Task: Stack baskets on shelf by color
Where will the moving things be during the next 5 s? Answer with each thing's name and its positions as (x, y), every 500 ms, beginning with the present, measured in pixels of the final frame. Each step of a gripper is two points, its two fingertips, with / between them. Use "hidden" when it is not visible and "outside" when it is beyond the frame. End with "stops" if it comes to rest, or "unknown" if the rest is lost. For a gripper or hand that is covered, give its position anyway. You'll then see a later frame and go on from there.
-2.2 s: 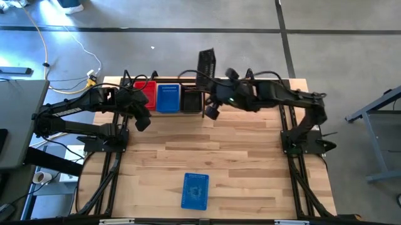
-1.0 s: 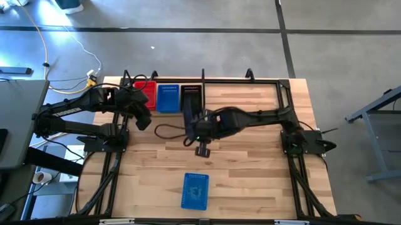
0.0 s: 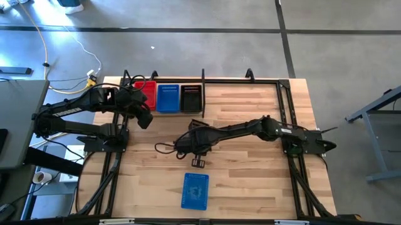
black plastic basket: (197, 134) (197, 135) (196, 136) (195, 136) (195, 136) (195, 136) (195, 136) (195, 136) (195, 137) (194, 137) (190, 129)
robot's left gripper: (148, 112)/(151, 116) (148, 112)/(151, 116) (148, 112)/(151, 115) (151, 116)/(153, 119) (169, 124)/(171, 129) (182, 136)/(183, 142) (190, 144)/(191, 149) (192, 147)/(193, 153) (191, 150)/(192, 155) (190, 156)/(190, 157) (187, 146)/(187, 146)
robot's right gripper: (200, 150)/(200, 149) (199, 151)/(199, 151) (197, 153)/(198, 150) (203, 146)/(204, 143) (208, 128)/(210, 125) (218, 100)/(220, 97) (228, 84)/(231, 81) stops

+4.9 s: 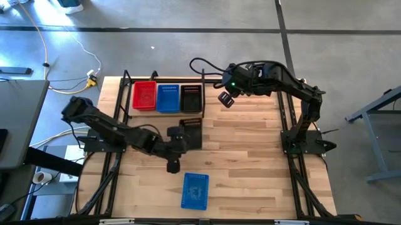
black plastic basket: (191, 134) (186, 111) (187, 96) (188, 96) (190, 97) stops
robot's left gripper: (187, 150)/(187, 150) (184, 127)/(184, 127) (184, 111)/(184, 111) (186, 107)/(186, 107) (187, 111)/(187, 111) (187, 111)/(187, 111) (187, 108)/(187, 111) (185, 105)/(185, 110) (172, 108)/(173, 113) (161, 123)/(162, 128) (162, 125)/(163, 129)
robot's right gripper: (227, 86)/(230, 83) (227, 86)/(230, 84) (227, 86)/(230, 84) (227, 86)/(230, 84) (227, 87)/(230, 84) (227, 88)/(229, 85) (227, 88)/(229, 85) (225, 92)/(228, 90) (219, 117)/(222, 115) (203, 154)/(205, 150) (195, 174)/(196, 170)

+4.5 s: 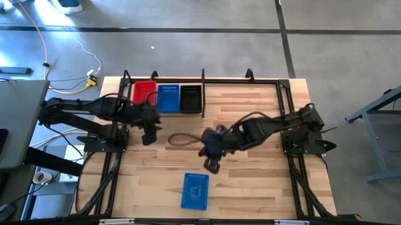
robot's right gripper: (203, 154)/(205, 150) (195, 174)/(196, 170) (196, 195)/(196, 187) (194, 206)/(194, 198) (194, 212)/(194, 205) (197, 216)/(197, 209) (196, 198)/(197, 191) (197, 183)/(198, 177) (199, 178)/(200, 172) (200, 178)/(201, 173) (198, 169)/(198, 169)

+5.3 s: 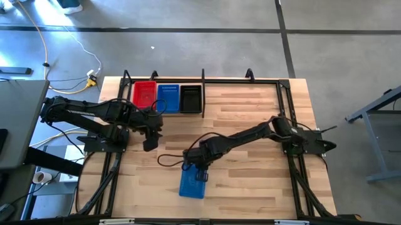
blue plastic basket: (193, 179) (189, 166) (185, 153) (185, 146) (185, 147) (184, 147) (184, 148) (179, 145) (175, 128) (171, 103) (170, 98)
robot's left gripper: (161, 131)/(162, 136) (161, 134)/(161, 140) (163, 146)/(161, 154) (166, 151)/(163, 159) (172, 154)/(169, 162) (174, 156)/(171, 162) (172, 161)/(172, 161) (170, 159)/(170, 159) (169, 144)/(169, 144) (168, 120)/(168, 120) (166, 104)/(166, 104)
robot's right gripper: (199, 166)/(199, 166) (197, 153)/(197, 153) (195, 139)/(195, 139) (195, 134)/(195, 134) (195, 135)/(195, 135) (193, 136)/(193, 136) (193, 137)/(193, 137) (191, 136)/(194, 133) (195, 121)/(198, 117) (198, 112)/(201, 109) (200, 100)/(203, 96)

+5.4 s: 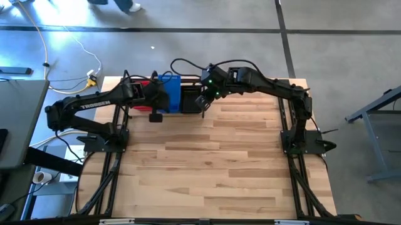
robot's left gripper: (166, 102)/(166, 102) (165, 105)/(165, 105) (166, 106)/(166, 107) (166, 104)/(166, 107) (164, 101)/(165, 106) (164, 110)/(165, 116) (154, 116)/(155, 122) (148, 114)/(149, 119) (152, 118)/(152, 123) (157, 121)/(157, 126) (158, 122)/(159, 126)
robot's right gripper: (201, 97)/(204, 93) (202, 96)/(205, 92) (202, 95)/(205, 92) (202, 95)/(205, 92) (202, 96)/(205, 92) (201, 100)/(203, 96) (204, 112)/(206, 108) (206, 117)/(209, 114) (218, 111)/(220, 107) (241, 109)/(242, 106) (258, 111)/(258, 107)

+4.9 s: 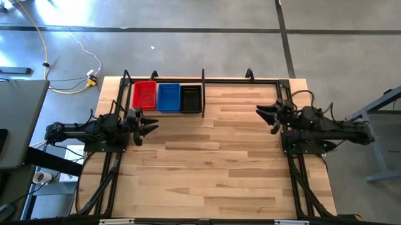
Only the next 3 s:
robot's right gripper: (255, 110)/(256, 107) (257, 115)/(257, 112) (252, 121)/(252, 117) stops

